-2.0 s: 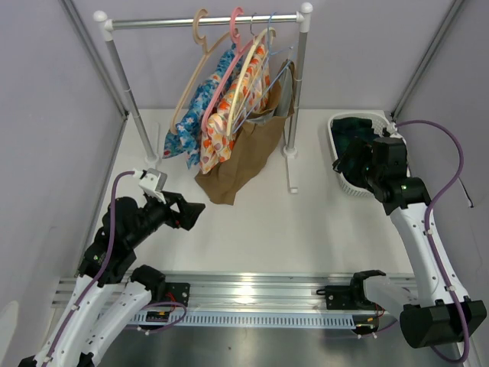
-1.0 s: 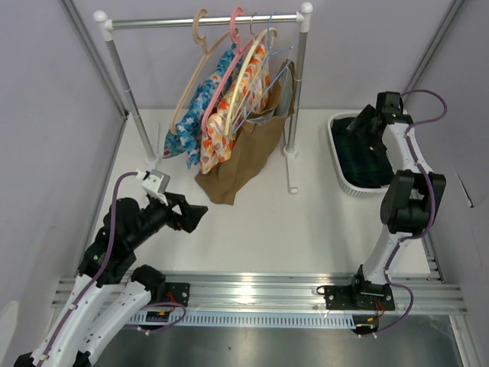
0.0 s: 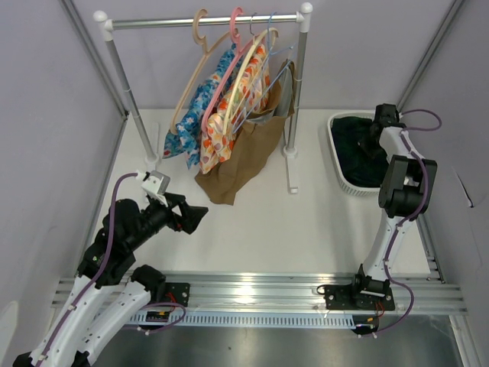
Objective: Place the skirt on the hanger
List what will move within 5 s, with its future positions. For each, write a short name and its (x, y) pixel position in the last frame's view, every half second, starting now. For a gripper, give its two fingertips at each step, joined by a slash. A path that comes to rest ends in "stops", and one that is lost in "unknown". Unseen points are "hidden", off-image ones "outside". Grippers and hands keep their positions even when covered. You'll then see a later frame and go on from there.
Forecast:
dark green plaid skirt: (361, 151) (371, 138) (379, 109) (373, 115) (341, 152) (307, 192) (286, 217) stops
robot's left gripper: (186, 197)/(207, 207) (186, 197)/(207, 207) (186, 197)/(207, 207) (186, 197)/(207, 207) (185, 197)/(207, 207) (186, 197)/(207, 207) (203, 207)/(220, 214) (224, 219)/(241, 224) (244, 191)/(264, 194) (253, 186)/(274, 190) (258, 176)/(278, 179)
robot's right gripper: (362, 154)/(362, 154) (381, 102)/(381, 102) (406, 51)/(406, 51) (411, 39)/(411, 39) (346, 72)/(346, 72) (304, 134)/(304, 134) (257, 235)/(274, 235) (271, 211)/(294, 216) (296, 198)/(313, 205) (287, 235)/(305, 240) (293, 241)/(304, 245)

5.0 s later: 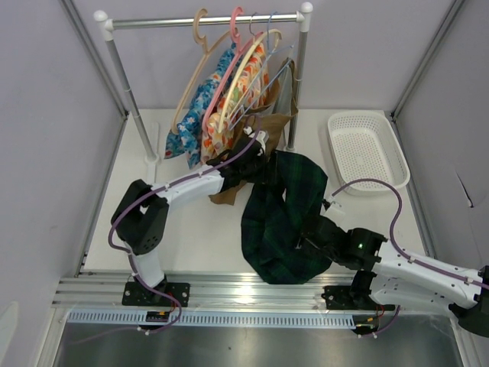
dark green plaid skirt: (286, 219) (288, 221) (301, 229) (309, 227) (312, 222) (310, 198) (293, 168) (279, 155) (280, 202) (277, 208) (275, 215)
robot's left gripper: (258, 176)/(279, 178) (263, 170)/(282, 173) (267, 169)/(284, 172) (272, 171)/(281, 172) (274, 173)/(274, 173) (243, 150)/(243, 150) (224, 150)/(224, 150) (215, 137)/(215, 137) (219, 221)/(219, 221) (212, 231)/(220, 230) (207, 216)/(219, 217)
robot's right gripper: (294, 241)/(302, 244) (314, 236)/(314, 236) (335, 239)/(335, 239) (345, 228)/(345, 228) (353, 218)/(353, 218) (350, 162)/(350, 162) (341, 118)/(341, 118) (340, 107)/(340, 107) (319, 225)/(319, 225) (311, 234)/(322, 241) (300, 231)/(317, 237)

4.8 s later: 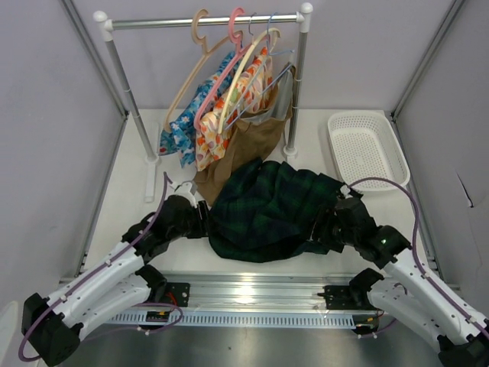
dark green plaid skirt: (275, 212) (275, 220) stops
robot's left gripper: (207, 226)/(218, 225) (197, 161)/(212, 166) (234, 80)/(251, 84) (238, 73)/(255, 78) (232, 70)/(249, 75) (232, 67)/(249, 72) (234, 69)/(248, 73) (236, 69)/(250, 73) (241, 72)/(248, 74) (242, 71)/(244, 72) (237, 65)/(239, 65)
robot's right gripper: (301, 235)/(317, 241) (301, 225)/(319, 231) (301, 223)/(318, 228) (301, 222)/(319, 227) (300, 222)/(318, 227) (299, 224)/(317, 229) stops

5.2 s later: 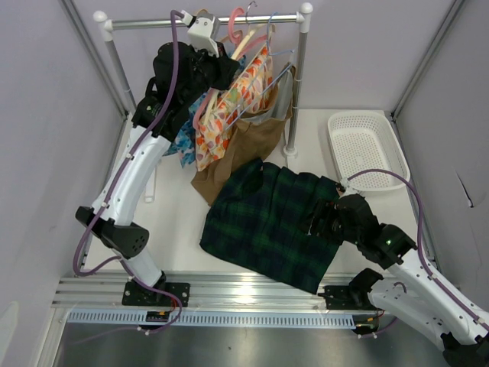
cream plastic hanger: (235, 67) (226, 73) (221, 84) (207, 91) (187, 107) (182, 136) (212, 187) (221, 205) (231, 213) (237, 227) (241, 236)
robot's left gripper: (235, 62)/(237, 63) (226, 69)/(229, 70) (219, 81)/(221, 81) (199, 92)/(201, 93) (177, 112)/(180, 113) (167, 154)/(170, 156) (194, 191)/(195, 193) (207, 205)/(208, 206) (215, 215)/(216, 216) (226, 227)/(226, 229) (231, 235)/(231, 237)
robot's right gripper: (299, 226)/(316, 232) (298, 227)/(316, 232) (298, 228)/(315, 233) (295, 229)/(312, 234) (297, 231)/(314, 236) (296, 262)/(315, 261) (297, 286)/(317, 279) (303, 284)/(312, 281) (312, 266)/(313, 266) (314, 248)/(314, 248) (315, 246)/(315, 246)

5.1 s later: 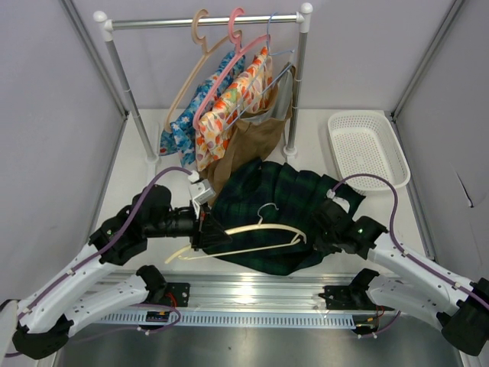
cream plastic hanger: (242, 238) (239, 241) (235, 243) (233, 245) (232, 247) (233, 249) (241, 247) (252, 243) (261, 239) (270, 238) (275, 238)
robot's left gripper: (230, 236)/(231, 238) (228, 240)/(229, 241) (224, 242)/(225, 243) (222, 243)/(223, 245) (221, 245)/(221, 247) (221, 247)/(222, 249) (232, 245)/(233, 247) (244, 239)/(245, 241) (254, 236)/(255, 237) (262, 236)/(263, 237) (265, 235)/(266, 237)
robot's right gripper: (315, 246)/(315, 246) (314, 245)/(315, 246) (313, 245)/(313, 245) (313, 246)/(313, 246) (312, 246)/(313, 246) (312, 246)/(312, 246) (313, 246)/(314, 246) (313, 238)/(313, 238) (315, 235)/(315, 235) (317, 233)/(317, 233) (308, 234)/(318, 236)

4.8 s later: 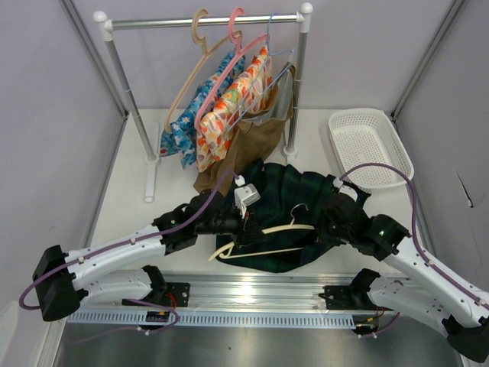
dark green plaid skirt: (284, 215) (286, 215) (286, 215) (287, 215) (287, 216) (290, 220) (292, 222) (294, 222) (296, 222) stops
cream plastic hanger: (275, 238) (276, 237) (277, 237) (278, 236) (279, 236) (284, 233) (283, 237) (287, 239) (293, 235) (296, 231) (296, 229)
robot's left gripper: (265, 235)/(266, 237) (265, 235)/(266, 237) (266, 235)/(267, 237) (267, 236)/(268, 238) (267, 234)/(268, 236) (244, 219)/(256, 227) (213, 212)/(229, 217) (210, 234)/(225, 235) (214, 250)/(226, 252) (220, 249)/(230, 252) (223, 254)/(235, 262)
robot's right gripper: (313, 234)/(317, 235) (294, 233)/(309, 232) (279, 224)/(296, 220) (285, 219)/(292, 218) (291, 218)/(292, 218) (293, 217)/(294, 217) (294, 220)/(295, 219) (300, 221)/(300, 221) (307, 218)/(308, 218) (311, 214)/(311, 214) (309, 211)/(310, 211)

